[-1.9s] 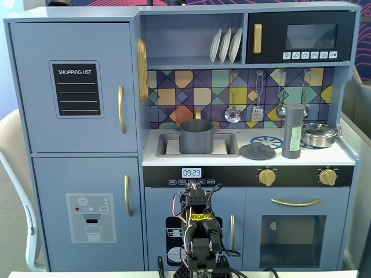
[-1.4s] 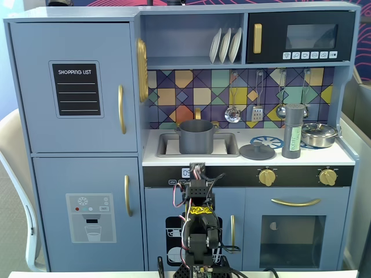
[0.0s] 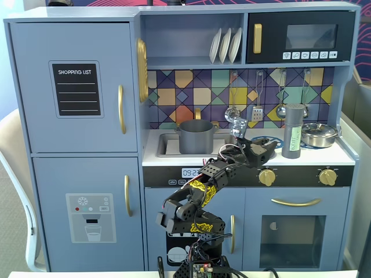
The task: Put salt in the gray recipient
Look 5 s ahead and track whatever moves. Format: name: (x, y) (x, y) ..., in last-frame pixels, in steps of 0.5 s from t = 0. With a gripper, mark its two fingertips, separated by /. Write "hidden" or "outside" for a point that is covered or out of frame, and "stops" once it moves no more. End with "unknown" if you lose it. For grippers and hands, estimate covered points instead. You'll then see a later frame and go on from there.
gray salt shaker with green label: (293, 131) (293, 131) (293, 131) (293, 131) (293, 131) (293, 131) (293, 131) (292, 130) (274, 113) (247, 95) (212, 83)
black robot gripper: (267, 140)/(276, 142) (267, 139)/(283, 140) (271, 138)/(290, 139) (278, 137)/(298, 139) (284, 135)/(304, 138) (285, 131)/(305, 133) (286, 132)/(305, 135) (285, 132)/(304, 136) (267, 117)/(286, 120) (239, 100)/(258, 103) (202, 85)/(220, 90)

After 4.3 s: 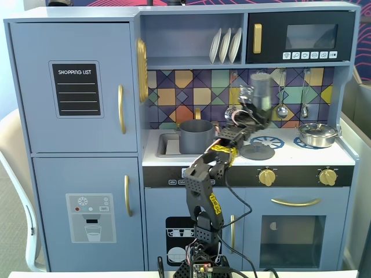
gray salt shaker with green label: (261, 100) (226, 88) (205, 85) (193, 88) (180, 91) (176, 96) (179, 100) (189, 101) (192, 99) (188, 98) (184, 98)
black robot gripper: (253, 105)/(272, 108) (217, 91)/(235, 95) (196, 85)/(210, 93) (186, 84)/(193, 96) (176, 83)/(176, 100) (176, 87)/(169, 103) (180, 89)/(170, 104) (191, 90)/(180, 106) (193, 89)/(183, 104) (189, 87)/(179, 103) (185, 88)/(175, 103)

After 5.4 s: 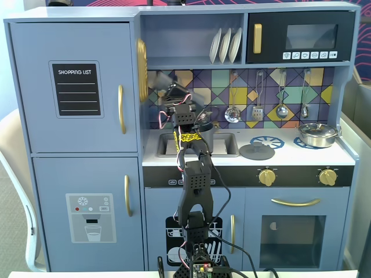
gray salt shaker with green label: (179, 90) (219, 94) (271, 101) (296, 107) (294, 115) (293, 124) (292, 131) stops
black robot gripper: (180, 81)/(171, 97) (213, 87)/(216, 104) (259, 100)/(273, 111) (288, 114)/(307, 117) (287, 121)/(305, 125) (285, 128)/(304, 133) (284, 133)/(303, 140) (278, 138)/(301, 143) (245, 155)/(262, 158) (213, 172)/(222, 173) (194, 185)/(199, 185)

